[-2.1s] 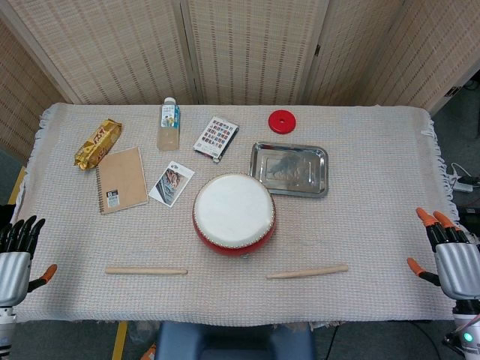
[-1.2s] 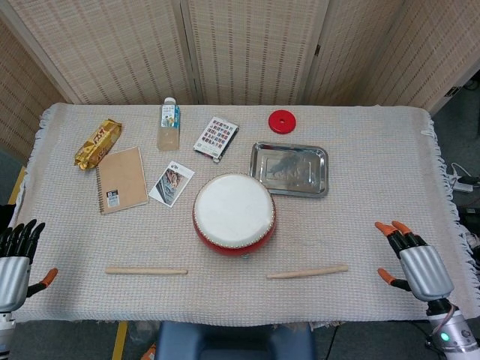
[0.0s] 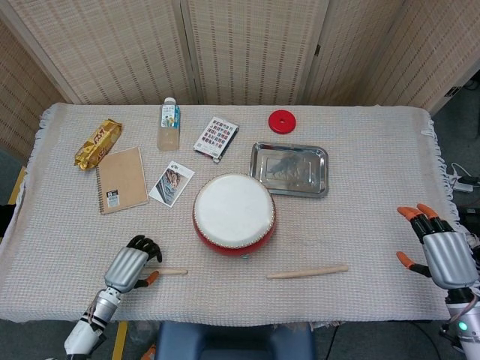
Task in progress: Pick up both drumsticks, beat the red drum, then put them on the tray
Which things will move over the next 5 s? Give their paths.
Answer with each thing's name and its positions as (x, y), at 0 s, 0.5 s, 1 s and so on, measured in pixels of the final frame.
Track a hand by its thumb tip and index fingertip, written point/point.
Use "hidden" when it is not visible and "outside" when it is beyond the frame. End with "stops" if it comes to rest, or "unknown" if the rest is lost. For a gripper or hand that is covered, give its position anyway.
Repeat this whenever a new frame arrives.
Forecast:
wooden drumstick: (146, 271) (146, 271) (147, 269) (147, 257) (140, 238) (127, 239) (125, 247) (126, 251) (130, 261) (137, 265) (138, 261)
left robot hand: (157, 273)/(160, 260) (161, 277)/(163, 264) (161, 275)/(163, 265) (158, 258)/(158, 249) (136, 235)/(140, 227) (127, 232)/(128, 214) (139, 243)/(134, 232) (149, 251)/(138, 246) (160, 264)/(142, 267) (168, 268)/(145, 271) (169, 268)/(144, 272)
right robot hand: (398, 254)/(398, 209) (400, 255)/(401, 211) (402, 256)/(405, 211) (403, 256)/(405, 211) (401, 256)/(403, 211) (400, 256)/(403, 211) (403, 254)/(406, 212) (403, 254)/(407, 212) (405, 254)/(410, 211) stops

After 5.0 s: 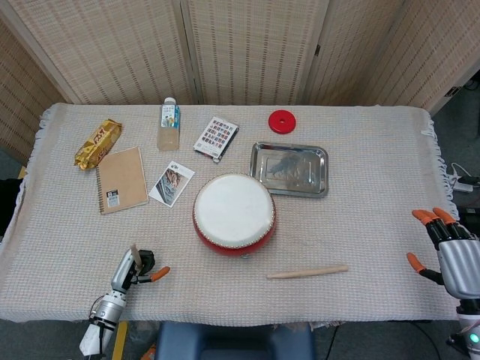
wooden drumstick: (138, 261) (139, 263) (135, 259) (123, 254) (117, 255) (115, 256) (112, 257) (115, 258) (118, 260) stops
wooden drumstick: (307, 272) (307, 272) (307, 272) (307, 272) (307, 272) (307, 270) (308, 257) (324, 232) (349, 214) (357, 215) (356, 218)
left robot hand: (169, 268)/(144, 272) (166, 267)/(143, 271) (145, 254)/(137, 266) (120, 245)/(112, 260) (115, 247)/(107, 262) (114, 249)/(106, 263) (113, 250)/(104, 264) (115, 252)/(106, 265) (118, 254)/(108, 267) stops
right robot hand: (408, 254)/(413, 211) (406, 254)/(410, 211) (393, 261)/(393, 224) (338, 274)/(332, 250) (300, 277)/(292, 261) (292, 276)/(286, 267) (299, 263)/(294, 251) (327, 232)/(319, 212) (350, 214)/(338, 199) (347, 218)/(338, 208) (332, 229)/(333, 222)

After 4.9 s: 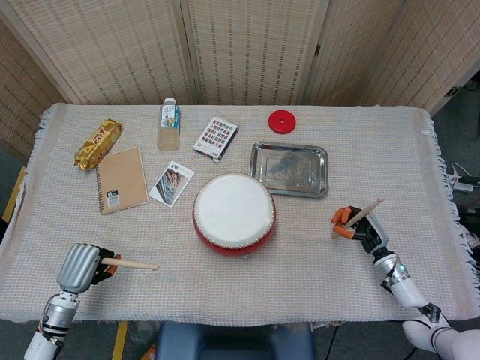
wooden drumstick: (119, 263) (117, 263) (115, 262) (117, 259) (125, 250) (139, 223) (155, 209) (171, 212) (170, 207) (175, 206) (181, 207)
wooden drumstick: (358, 218) (350, 219) (338, 221) (327, 226) (326, 218) (316, 190) (295, 186) (286, 178) (285, 184) (287, 186) (284, 181)
left robot hand: (119, 255)/(109, 268) (118, 255)/(108, 268) (116, 255)/(106, 268) (117, 253)/(107, 266) (123, 241)/(113, 255) (136, 217)/(126, 228) (148, 201)/(139, 214) (167, 208)/(160, 219) (166, 202)/(158, 214) (171, 201)/(163, 213) (177, 202)/(169, 215)
right robot hand: (335, 228)/(335, 220) (321, 233)/(329, 229) (318, 226)/(328, 232) (315, 225)/(323, 234) (318, 221)/(326, 226) (313, 195)/(321, 198) (293, 189)/(301, 194) (285, 181)/(293, 187) (284, 187)/(292, 193) (286, 189)/(294, 195) (283, 185)/(291, 190)

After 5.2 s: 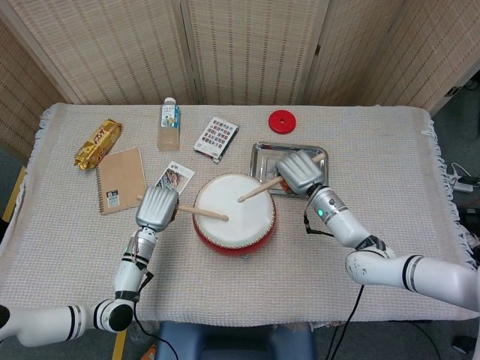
wooden drumstick: (182, 208) (178, 199) (185, 209) (184, 207) (187, 209) (189, 211) (187, 205) (180, 198) (164, 197) (155, 200) (148, 201)
wooden drumstick: (281, 178) (285, 190) (284, 180) (281, 178) (283, 177) (285, 177) (285, 186) (287, 187) (306, 177) (318, 168) (307, 168)
left robot hand: (178, 202)/(170, 215) (173, 193)/(165, 206) (180, 204)/(173, 216) (179, 202)/(172, 214) (182, 204)/(175, 216) (184, 205)/(177, 217) (181, 200)/(174, 211) (175, 193)/(167, 205) (161, 193)/(152, 205) (152, 196)/(143, 208) (144, 196)/(135, 209)
right robot hand: (281, 182)/(288, 187) (283, 193)/(291, 197) (284, 183)/(292, 189) (281, 182)/(288, 187) (283, 181)/(290, 187) (285, 181)/(293, 187) (285, 189)/(293, 194) (287, 191)/(295, 196) (304, 180)/(312, 185) (315, 174)/(322, 176) (308, 178)/(311, 164)

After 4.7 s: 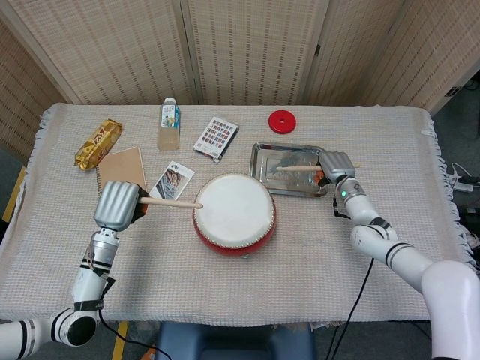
wooden drumstick: (152, 201) (145, 201) (145, 201) (171, 203) (187, 201) (197, 199) (204, 198) (207, 199) (209, 200) (211, 201) (213, 202)
wooden drumstick: (318, 168) (300, 169) (293, 184) stops
left robot hand: (148, 196)/(139, 209) (141, 196)/(133, 209) (141, 196)/(133, 209) (165, 198)/(156, 210) (182, 196)/(173, 209) (192, 194)/(184, 206) (198, 193)/(190, 205) (199, 194)/(192, 206) (201, 196)/(193, 207) (205, 197)/(198, 208) (206, 198)/(201, 186)
right robot hand: (315, 176)/(321, 175) (304, 179)/(304, 157) (296, 180)/(294, 151) (285, 186)/(274, 150) (271, 201)/(260, 162) (240, 208)/(231, 179) (218, 211)/(214, 190) (211, 211)/(211, 195) (210, 211)/(213, 196) (209, 207)/(214, 197) (212, 206)/(217, 197)

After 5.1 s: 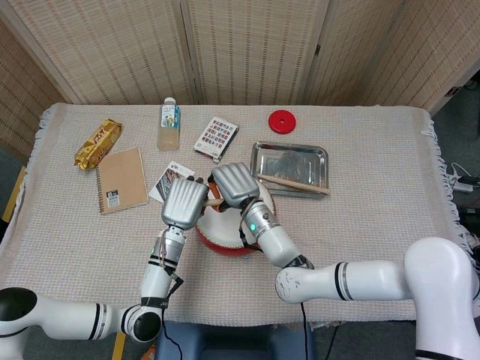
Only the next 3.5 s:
wooden drumstick: (214, 202) (217, 202) (227, 198) (275, 191) (311, 174) (308, 175) (301, 172) (297, 177)
left robot hand: (206, 199)/(201, 180) (205, 201)/(207, 159) (198, 200)/(199, 155) (181, 194)/(178, 151) (151, 197)/(151, 174) (127, 208)/(119, 157) (115, 212)/(104, 162) (95, 213)/(82, 165)
right robot hand: (213, 206)/(217, 197) (217, 205)/(221, 197) (227, 202)/(231, 194) (274, 196)/(278, 187) (315, 181)/(319, 169) (313, 182)/(316, 171) (305, 179)/(307, 154) (308, 175)/(305, 141)

